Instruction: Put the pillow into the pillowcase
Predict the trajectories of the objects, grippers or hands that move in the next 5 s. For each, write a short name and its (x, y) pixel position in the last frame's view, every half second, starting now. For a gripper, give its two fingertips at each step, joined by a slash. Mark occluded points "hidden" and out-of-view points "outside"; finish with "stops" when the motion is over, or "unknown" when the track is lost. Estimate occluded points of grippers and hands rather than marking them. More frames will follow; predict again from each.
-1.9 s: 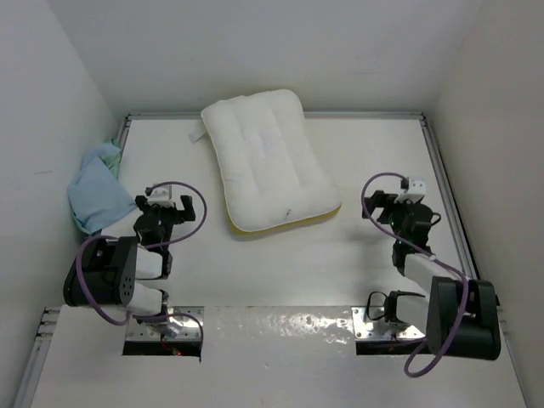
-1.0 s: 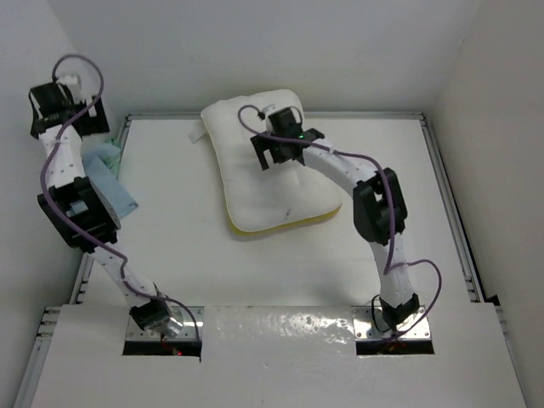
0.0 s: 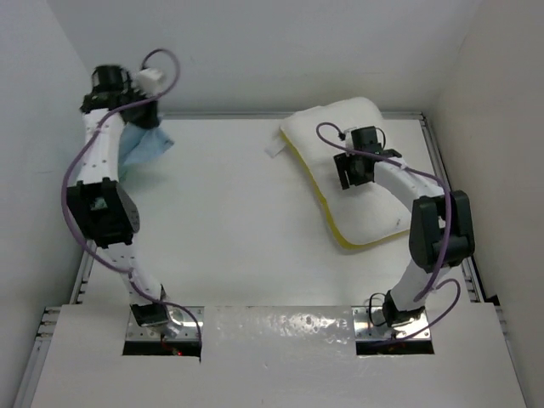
blue and green pillowcase: (126, 153) (184, 193) (193, 194) (194, 194) (211, 70) (229, 135) (234, 176) (234, 176) (225, 171) (212, 164) (202, 175)
robot's left gripper: (161, 124)/(162, 125) (237, 141)/(245, 170) (129, 149)/(156, 149) (132, 185)/(144, 184) (108, 52)/(110, 52) (123, 128)/(148, 140) (156, 154)/(168, 162) (172, 214)/(185, 232) (180, 210)/(181, 211) (153, 82)/(155, 83) (132, 59)/(133, 59)
robot's right gripper: (343, 184)/(361, 179) (344, 147)/(348, 146) (266, 190)/(288, 177) (284, 216)/(285, 216) (320, 58)/(320, 58) (303, 203)/(325, 183) (266, 165)/(281, 155) (250, 229)/(262, 218) (246, 217)/(254, 211) (279, 243)/(279, 242) (314, 258)/(314, 258)

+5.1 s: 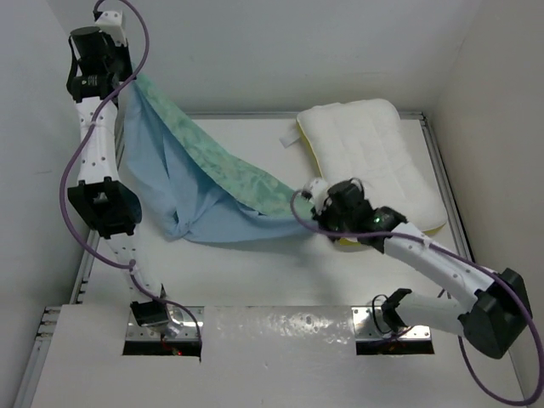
blue and green pillowcase: (200, 181) (262, 154) (265, 158) (260, 160) (235, 164) (188, 176) (174, 184) (174, 184) (174, 182) (194, 169) (197, 179)
robot's left gripper: (126, 64)/(128, 64) (145, 172)/(155, 179) (183, 153)/(199, 170) (238, 157)/(254, 171) (215, 160)/(216, 160) (142, 227)/(161, 234) (166, 149)/(185, 162) (165, 168)/(176, 171) (171, 155)/(172, 156) (171, 113)/(173, 114) (184, 126)/(185, 127)
robot's right gripper: (320, 228)/(321, 228) (307, 18)/(327, 19) (310, 110)/(317, 110) (282, 193)/(302, 194) (298, 184)/(298, 184) (276, 127)/(291, 128) (241, 172)/(260, 170) (240, 173)/(260, 177) (245, 170)/(245, 171) (297, 181)/(297, 182) (310, 137)/(339, 130)

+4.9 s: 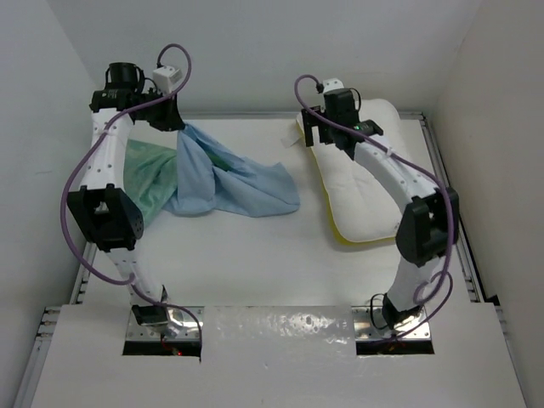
white pillow with yellow edge: (371, 171) (374, 183) (333, 221) (332, 223) (330, 228) (329, 228) (328, 228) (319, 225) (296, 219) (278, 214) (278, 214)
blue and green pillowcase: (197, 178) (199, 180) (183, 184) (179, 183) (177, 186) (174, 185) (174, 185) (177, 183) (176, 176) (176, 170) (176, 171)
robot's left gripper: (183, 126)/(185, 126) (187, 133)/(188, 134) (181, 143)/(184, 145) (204, 132)/(218, 154) (198, 144)/(206, 160) (185, 135)/(197, 158) (192, 150)/(193, 151) (205, 126)/(207, 128) (217, 144)/(219, 146) (208, 148)/(222, 166) (192, 161)/(205, 169)
robot's right gripper: (310, 137)/(339, 130) (326, 172)/(327, 172) (292, 199)/(310, 181) (289, 140)/(311, 135) (291, 165)/(308, 163) (293, 151)/(311, 146) (299, 172)/(304, 172) (287, 165)/(288, 165) (233, 185)/(233, 184) (259, 147)/(279, 144) (237, 195)/(253, 168)

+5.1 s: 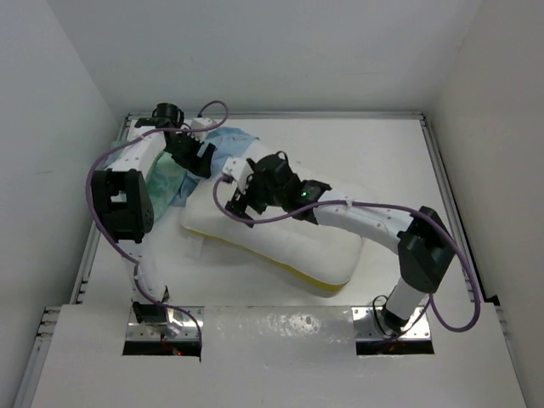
white pillow with yellow edge: (278, 214) (280, 210) (292, 175) (285, 156) (273, 155) (270, 158) (268, 169) (278, 216) (284, 235) (283, 235) (279, 233)
blue and green pillowcase: (176, 171) (176, 171) (173, 169) (171, 175) (173, 183) (168, 185) (160, 186) (169, 188) (174, 189) (176, 186) (180, 179)
robot's left gripper: (194, 166)/(209, 176) (210, 173)/(211, 174) (197, 169)/(197, 170) (209, 165)/(210, 166) (212, 160)/(216, 165) (178, 129)/(199, 134) (209, 141)/(211, 141) (237, 163)/(240, 168) (247, 145)/(255, 153) (256, 150)/(257, 151) (269, 155)/(269, 156)
robot's right gripper: (234, 213)/(246, 185) (231, 235)/(236, 218) (262, 176)/(262, 176) (254, 147)/(255, 146) (236, 172)/(247, 167) (270, 135)/(295, 129) (309, 170)/(310, 170) (286, 235)/(308, 217) (273, 173)/(293, 166) (272, 179)/(273, 179) (257, 178)/(257, 178)

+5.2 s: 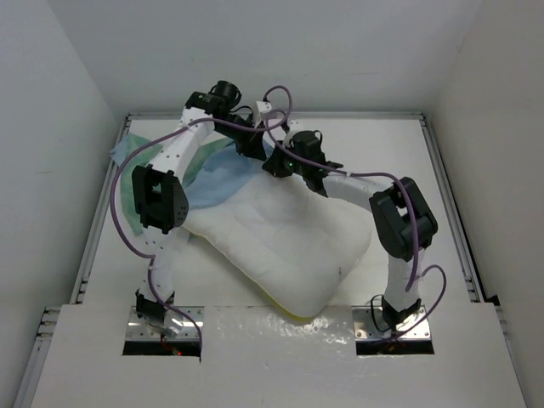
white pillow with yellow edge: (278, 232) (282, 215) (282, 215) (283, 215) (287, 214) (297, 211) (301, 209) (301, 208) (310, 180) (319, 152) (312, 159)
blue and green pillowcase: (182, 177) (204, 157) (211, 158) (221, 153) (222, 153) (227, 152) (230, 152) (229, 152) (222, 155) (214, 157) (219, 159)
robot's left gripper: (268, 159)/(268, 160) (242, 150)/(250, 162) (182, 176)/(191, 184) (184, 191)/(193, 199) (188, 206)/(190, 209) (184, 173)/(185, 174) (186, 175)/(197, 188) (198, 176)/(209, 189) (203, 168)/(203, 169) (204, 159)/(205, 160) (206, 173)/(213, 186)
robot's right gripper: (265, 165)/(266, 165) (289, 133)/(312, 134) (231, 204)/(248, 179) (231, 207)/(236, 200) (239, 201)/(239, 201) (253, 194)/(254, 194) (254, 192)/(255, 192) (252, 192)/(253, 192) (264, 180)/(264, 180) (290, 141)/(290, 141) (266, 154)/(267, 154)

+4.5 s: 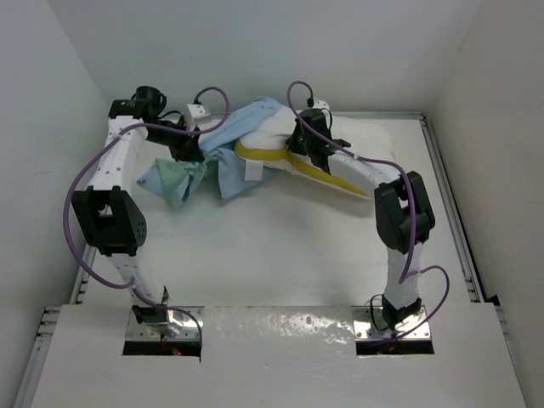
white pillow with yellow edge: (319, 151) (312, 159) (306, 167) (302, 172) (299, 176) (302, 166) (301, 159) (294, 166) (286, 183) (270, 223) (265, 232)
blue and green pillowcase: (214, 157) (219, 159) (224, 160) (226, 158) (227, 155) (223, 155) (217, 162) (214, 171) (209, 170) (198, 185) (196, 189)
robot's left gripper: (204, 159)/(205, 160) (206, 173)/(213, 186) (211, 147)/(225, 159) (217, 148)/(218, 149) (210, 144)/(211, 145) (226, 165)/(226, 167) (246, 151)/(246, 153) (231, 138)/(238, 145) (248, 128)/(265, 138) (237, 136)/(254, 148) (244, 156)/(257, 166)
robot's right gripper: (290, 141)/(290, 141) (266, 154)/(267, 154) (260, 159)/(261, 159) (258, 160)/(258, 160) (257, 160)/(258, 160) (262, 150)/(263, 150) (256, 151)/(257, 151) (283, 145)/(284, 144) (302, 176)/(303, 175) (271, 221)/(290, 210) (279, 191)/(301, 186)

